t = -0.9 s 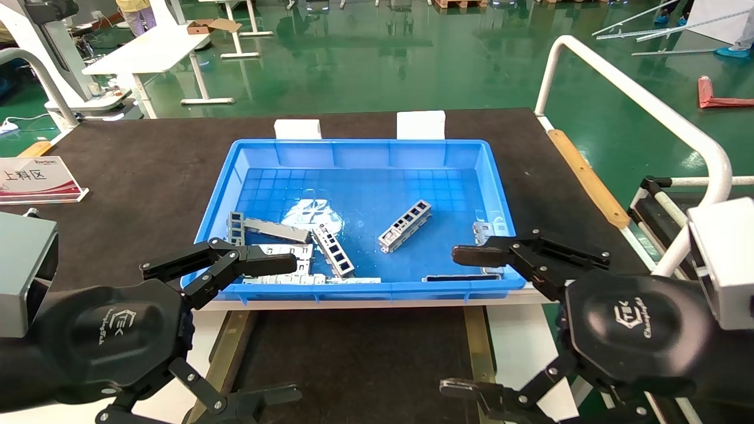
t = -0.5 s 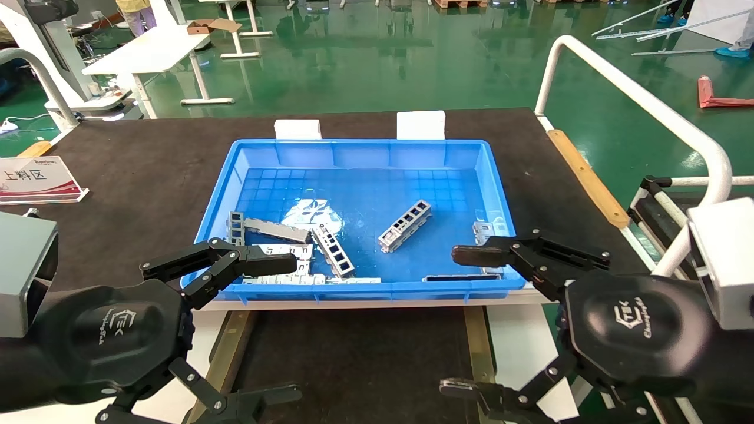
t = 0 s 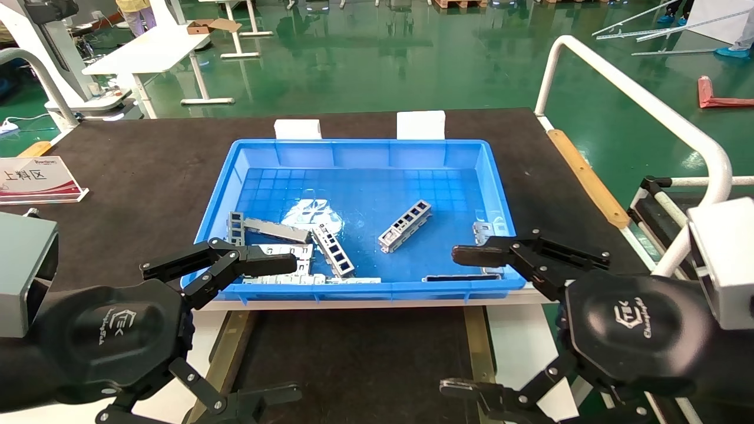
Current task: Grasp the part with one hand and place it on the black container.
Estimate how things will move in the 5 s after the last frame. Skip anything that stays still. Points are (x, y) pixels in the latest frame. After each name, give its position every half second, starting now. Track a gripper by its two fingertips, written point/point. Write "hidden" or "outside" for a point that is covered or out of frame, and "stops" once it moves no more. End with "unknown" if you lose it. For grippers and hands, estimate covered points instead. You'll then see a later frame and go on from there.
silver slotted metal part: (404, 226) (404, 226) (404, 226) (404, 226) (404, 226) (404, 226) (404, 226) (405, 226) (405, 213) (410, 198) (437, 242)
robot's left gripper: (272, 369)/(272, 265) (288, 355)/(284, 256) (347, 292)/(332, 221) (394, 238)/(373, 191) (410, 225)/(384, 190) (405, 238)/(379, 205) (401, 241)/(374, 213) (397, 238)/(376, 218) (392, 232)/(383, 224) (400, 200)/(394, 194) (417, 236)/(412, 227)
robot's right gripper: (477, 369)/(478, 266) (477, 369)/(478, 266) (477, 369)/(478, 266) (477, 369)/(478, 266) (477, 369)/(478, 266) (477, 369)/(478, 266) (476, 367)/(477, 267) (468, 354)/(470, 275) (458, 330)/(460, 292) (456, 315)/(457, 306) (456, 313)/(457, 308)

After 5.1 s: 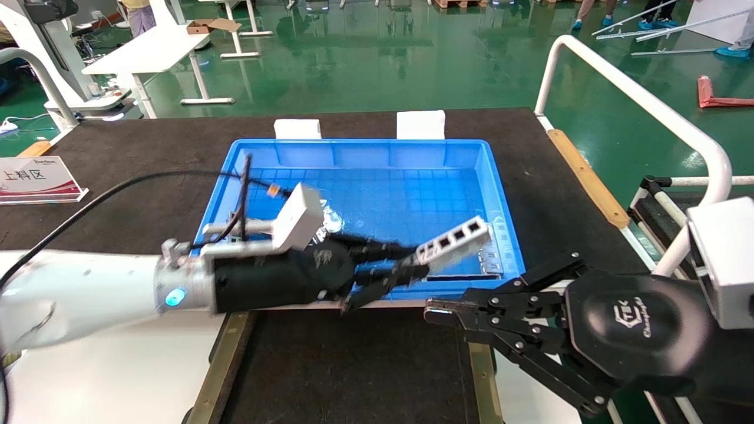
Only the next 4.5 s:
silver slotted metal part: (443, 251) (416, 353) (397, 387) (383, 367) (381, 360) (379, 353) stops
robot's left gripper: (411, 252)/(406, 243) (389, 349)/(384, 339) (379, 396)/(372, 389) (372, 383)/(365, 380) (373, 363)/(366, 363) (372, 359)/(365, 361) (372, 358)/(364, 360) (379, 360)/(361, 358) (385, 401)/(356, 378) (374, 414)/(344, 370)
robot's right gripper: (456, 313)/(457, 308) (456, 313)/(457, 308) (456, 313)/(457, 308) (456, 313)/(457, 308) (456, 313)/(457, 308) (456, 313)/(457, 308) (456, 314)/(457, 307) (458, 327)/(459, 296) (466, 351)/(468, 277) (475, 366)/(477, 268)

